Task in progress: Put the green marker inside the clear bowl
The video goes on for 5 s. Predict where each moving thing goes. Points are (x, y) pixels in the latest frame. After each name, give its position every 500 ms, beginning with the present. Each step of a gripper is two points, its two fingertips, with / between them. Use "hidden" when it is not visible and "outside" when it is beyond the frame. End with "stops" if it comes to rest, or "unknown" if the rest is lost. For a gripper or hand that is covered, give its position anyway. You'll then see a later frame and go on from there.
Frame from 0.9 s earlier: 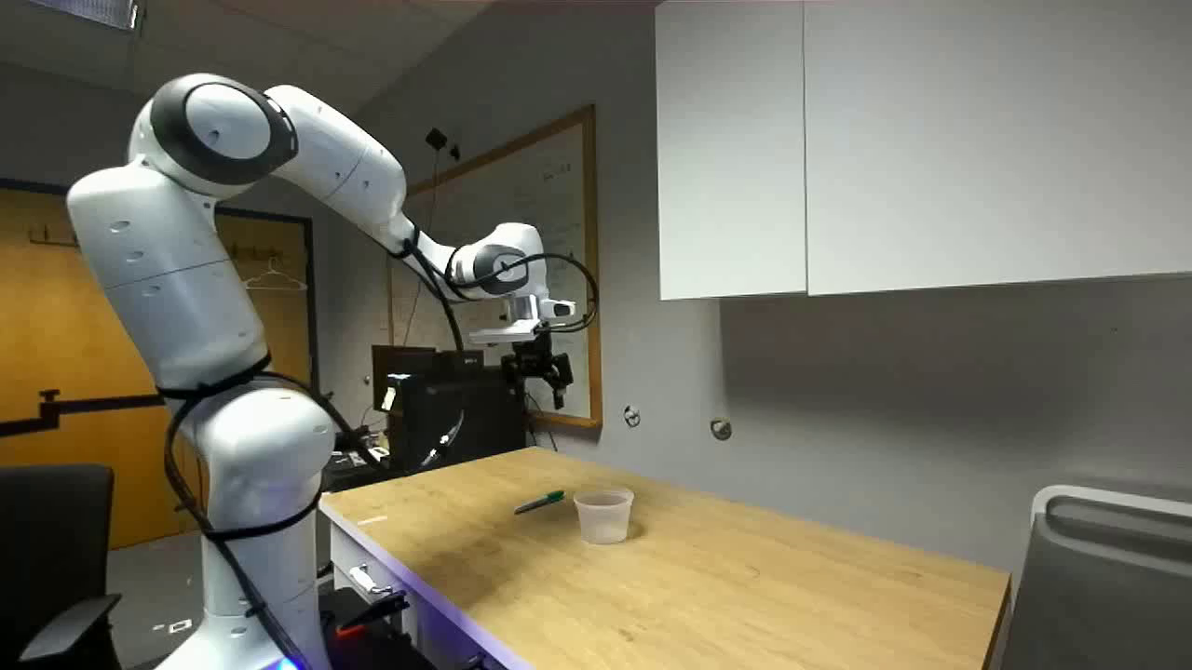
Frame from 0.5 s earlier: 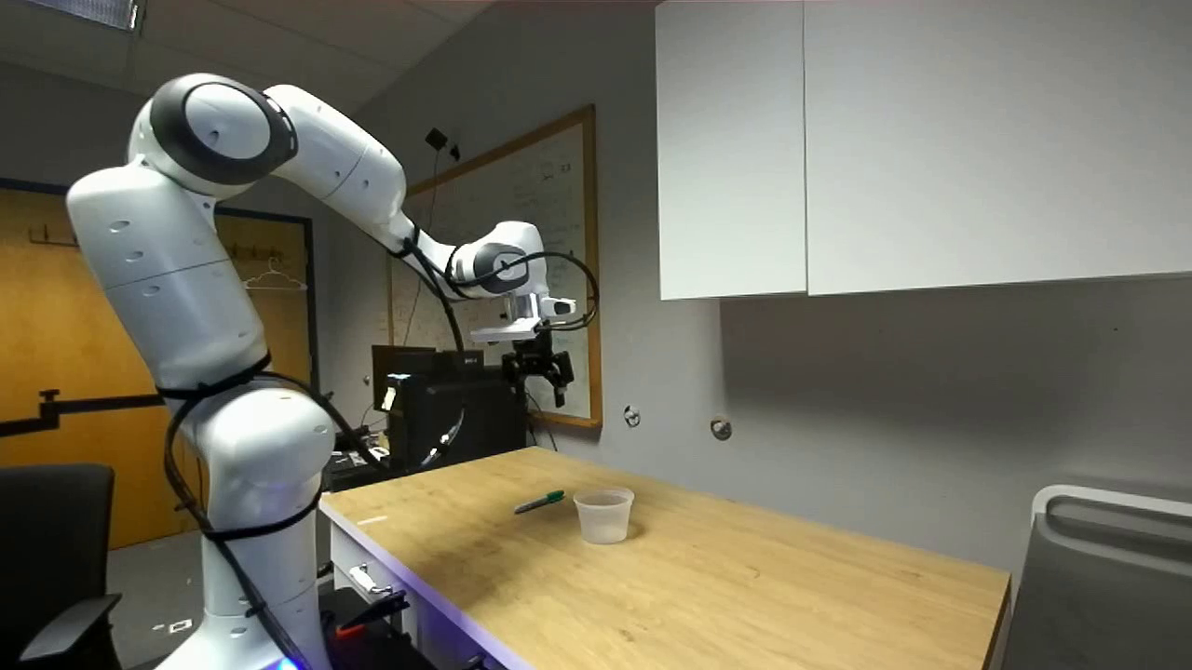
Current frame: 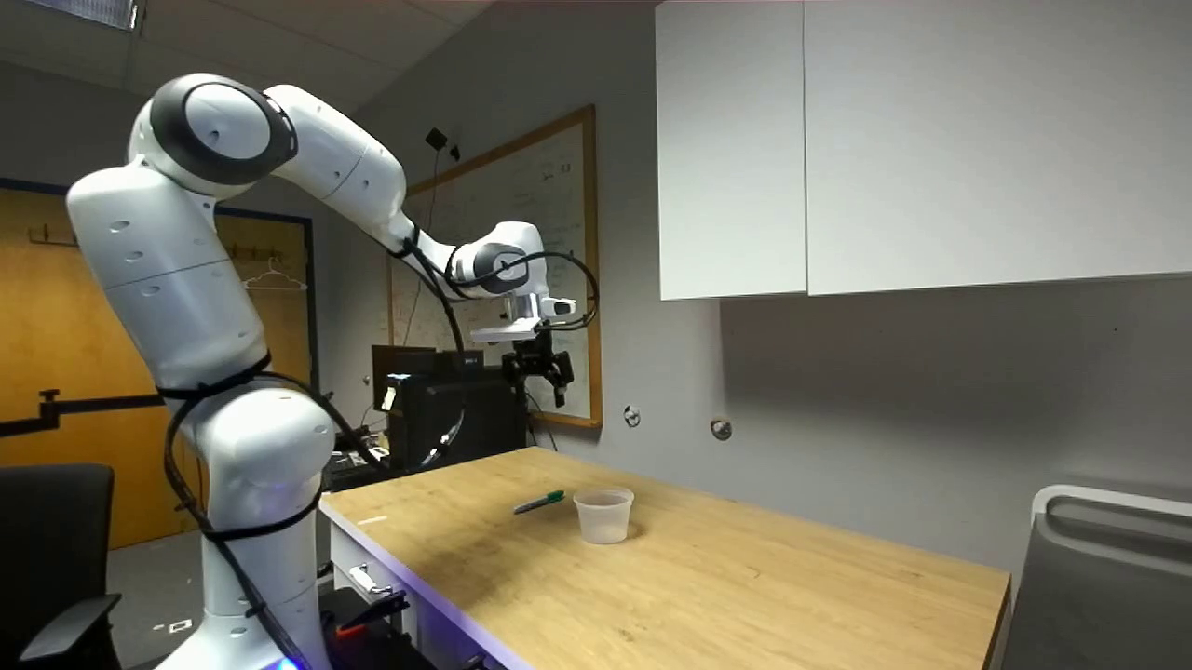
green marker: (540, 502) (540, 502) (540, 502) (540, 502) (540, 502) (540, 502) (540, 502) (540, 502) (540, 502) (540, 491) (555, 447)
gripper: (561, 404)/(525, 403) (561, 404)/(525, 404) (562, 407)/(526, 406) (559, 409)/(525, 408) (557, 426)/(526, 423) (564, 449)/(533, 445) (564, 480)/(534, 474) (559, 499)/(528, 492) (549, 506)/(534, 502) (542, 499)/(536, 497) (560, 447)/(554, 447)

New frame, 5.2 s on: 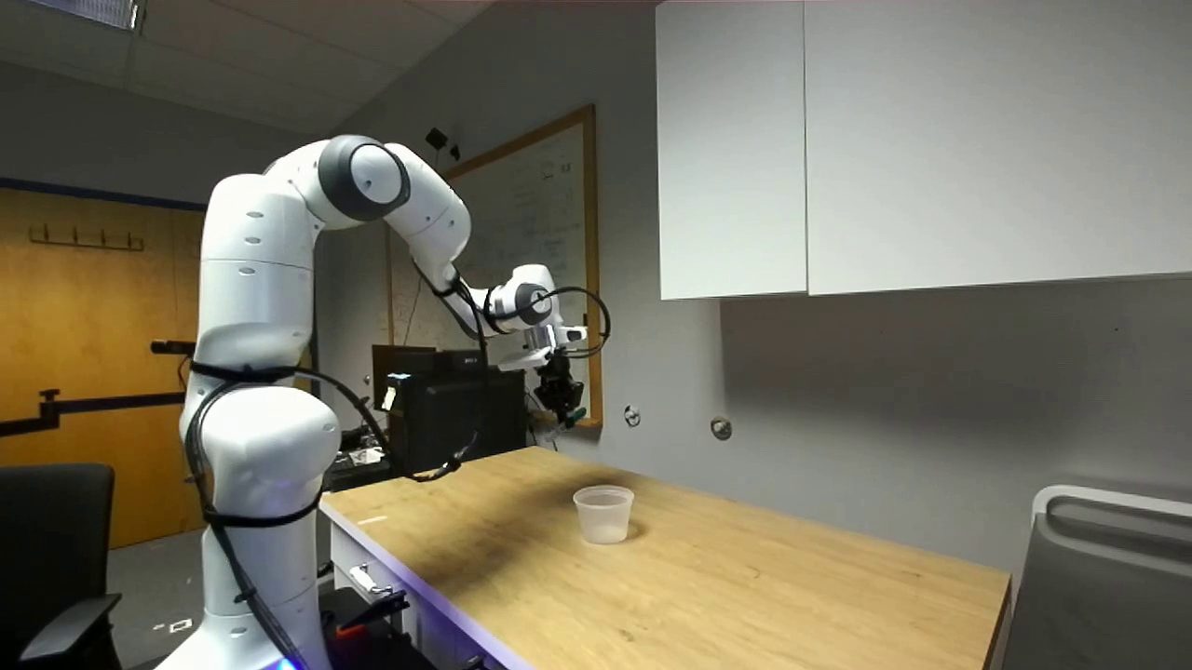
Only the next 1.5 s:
green marker: (564, 424) (599, 417) (610, 449) (605, 465)
gripper: (572, 424)/(566, 425) (606, 419)/(600, 419) (618, 452)/(613, 451) (612, 469)/(607, 468)

